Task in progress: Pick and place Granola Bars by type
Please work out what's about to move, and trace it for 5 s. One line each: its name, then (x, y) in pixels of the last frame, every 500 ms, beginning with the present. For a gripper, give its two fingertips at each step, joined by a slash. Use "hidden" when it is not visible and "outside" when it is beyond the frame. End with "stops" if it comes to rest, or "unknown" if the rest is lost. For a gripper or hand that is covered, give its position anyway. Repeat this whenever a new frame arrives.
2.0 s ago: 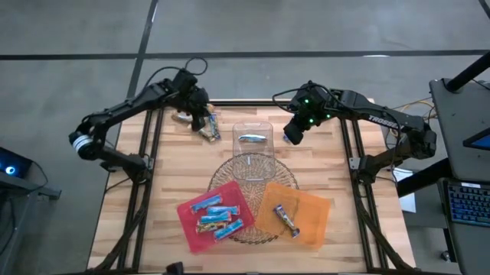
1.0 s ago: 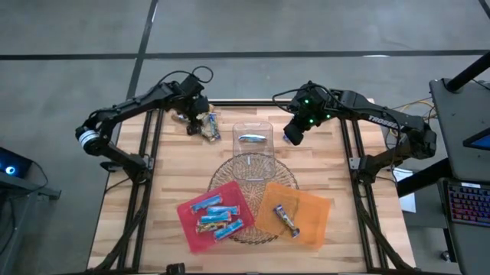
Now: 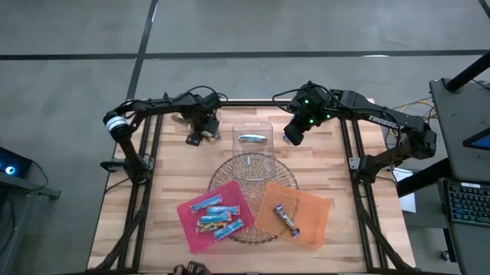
tan and green granola bar: (204, 132) (204, 132) (204, 132) (202, 133) (212, 127) (224, 126) (242, 133) (252, 140) (253, 144) (256, 143) (256, 140)
robot's left gripper: (205, 129)/(201, 138) (206, 130)/(202, 139) (204, 133)/(202, 138) (202, 134)/(202, 136) (208, 127)/(208, 128) (227, 122)/(227, 124) (248, 137)/(248, 139) (258, 141)/(258, 143) (254, 149)/(254, 151) (261, 143)/(261, 145) (261, 140)/(261, 141)

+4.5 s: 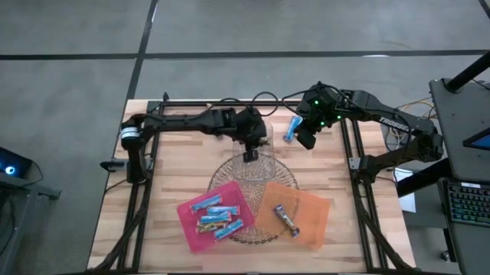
tan and green granola bar: (256, 142) (256, 139) (255, 138) (254, 141) (252, 147) (252, 151) stops
robot's left gripper: (262, 142)/(262, 144) (261, 139)/(261, 141) (259, 139)/(260, 141) (259, 143)/(259, 145) (258, 144)/(258, 145) (253, 144)/(254, 150) (253, 144)/(254, 150) (251, 145)/(251, 145) (242, 134)/(242, 134) (228, 127)/(228, 127) (222, 129)/(222, 129)

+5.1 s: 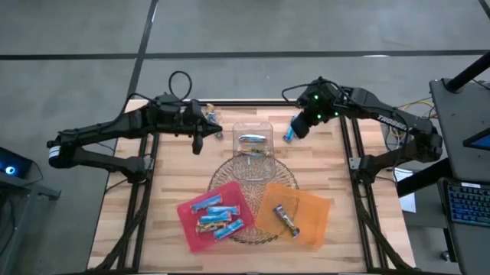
robot's right gripper: (293, 122)/(293, 122) (297, 111)/(297, 111) (294, 105)/(294, 105) (293, 113)/(301, 114) (296, 112)/(308, 112) (298, 116)/(310, 118) (298, 120)/(309, 123) (301, 119)/(311, 123) (298, 119)/(308, 124) stops

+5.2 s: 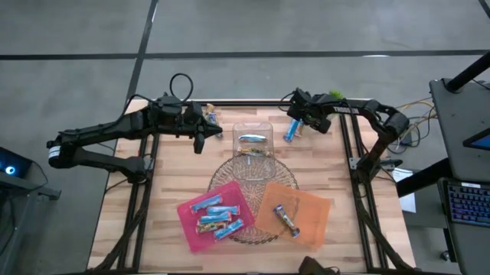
orange and blue granola bar: (301, 125) (301, 125) (301, 125) (300, 125) (294, 125) (288, 125) (279, 128) (267, 136) (254, 144) (253, 155) (254, 163)
robot's right gripper: (300, 120)/(309, 125) (297, 125)/(306, 129) (298, 126)/(306, 129) (299, 128)/(302, 129) (298, 122)/(299, 123) (289, 124)/(291, 124) (276, 134)/(277, 133) (269, 137)/(270, 136) (259, 150)/(260, 148) (257, 157)/(257, 156) (258, 160)/(259, 154)

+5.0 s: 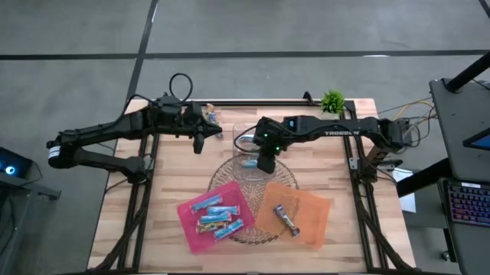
robot's left gripper: (222, 130)/(222, 130) (222, 130)/(222, 130) (222, 130)/(222, 130) (217, 123)/(217, 123) (205, 112)/(205, 113) (191, 107)/(196, 114) (193, 101)/(195, 110) (192, 108)/(192, 116) (189, 114)/(189, 122) (189, 116)/(189, 124) (190, 118)/(191, 126)
robot's right gripper: (258, 160)/(259, 154) (258, 158)/(259, 155) (258, 165)/(258, 165) (264, 149)/(264, 149) (273, 140)/(273, 140) (275, 140)/(275, 140) (275, 140)/(275, 140) (276, 140)/(276, 140) stops

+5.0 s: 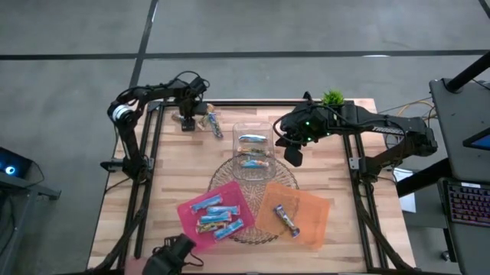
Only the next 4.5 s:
orange and blue granola bar: (255, 163) (255, 163) (255, 163) (255, 163) (255, 163) (255, 163) (255, 163) (263, 165) (268, 167) (269, 167)
brown and silver granola bar: (185, 119) (185, 119) (187, 116) (200, 112) (228, 121) (244, 130) (252, 138) (253, 143) stops
robot's left gripper: (190, 118)/(191, 126) (190, 120)/(190, 125) (186, 119)/(187, 121) (199, 112)/(200, 114) (235, 118)/(236, 120) (256, 135)/(256, 138) (257, 141)/(257, 144) (256, 136)/(257, 143) (255, 136)/(256, 144) (246, 143)/(246, 143)
robot's right gripper: (276, 144)/(276, 144) (276, 144)/(276, 144) (276, 144)/(276, 144) (276, 144)/(276, 143) (285, 142)/(285, 142) (295, 141)/(295, 141) stops

